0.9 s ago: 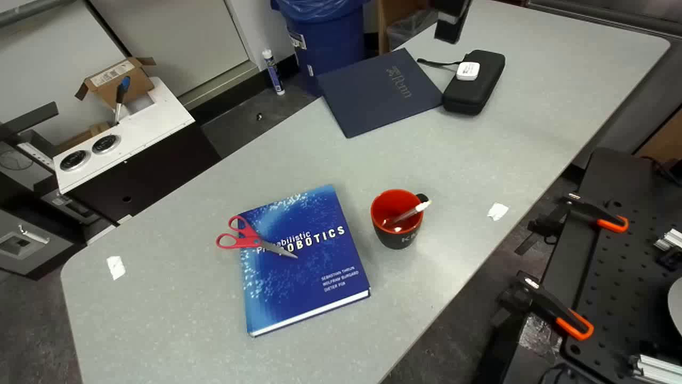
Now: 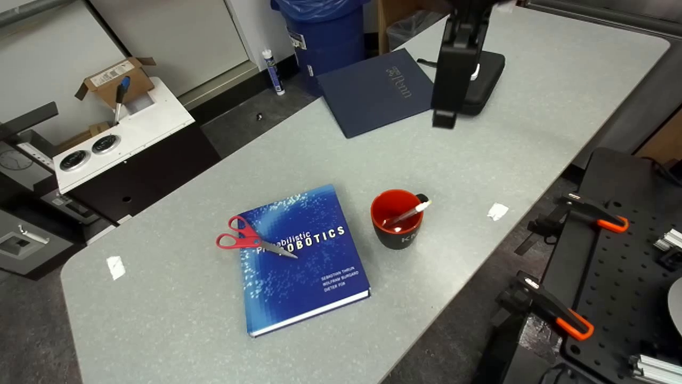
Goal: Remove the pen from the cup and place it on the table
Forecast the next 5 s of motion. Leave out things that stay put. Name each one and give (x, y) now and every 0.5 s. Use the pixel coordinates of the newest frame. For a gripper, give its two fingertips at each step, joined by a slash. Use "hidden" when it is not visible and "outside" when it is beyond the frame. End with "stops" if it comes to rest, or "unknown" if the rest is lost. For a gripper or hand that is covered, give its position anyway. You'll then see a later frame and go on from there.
grey and white pen: (407, 214) (407, 214) (407, 214) (407, 214) (407, 214) (404, 205) (401, 196) (400, 172) (411, 141) (403, 162) (402, 169)
gripper: (457, 70)/(443, 121) (446, 111)/(442, 161) (454, 136)/(451, 183) (443, 164)/(438, 207) (423, 188)/(417, 224) (417, 204)/(414, 219) (418, 201)/(417, 206) (424, 164)/(423, 170) (434, 137)/(431, 141) (420, 158)/(415, 163) (414, 142)/(396, 162)

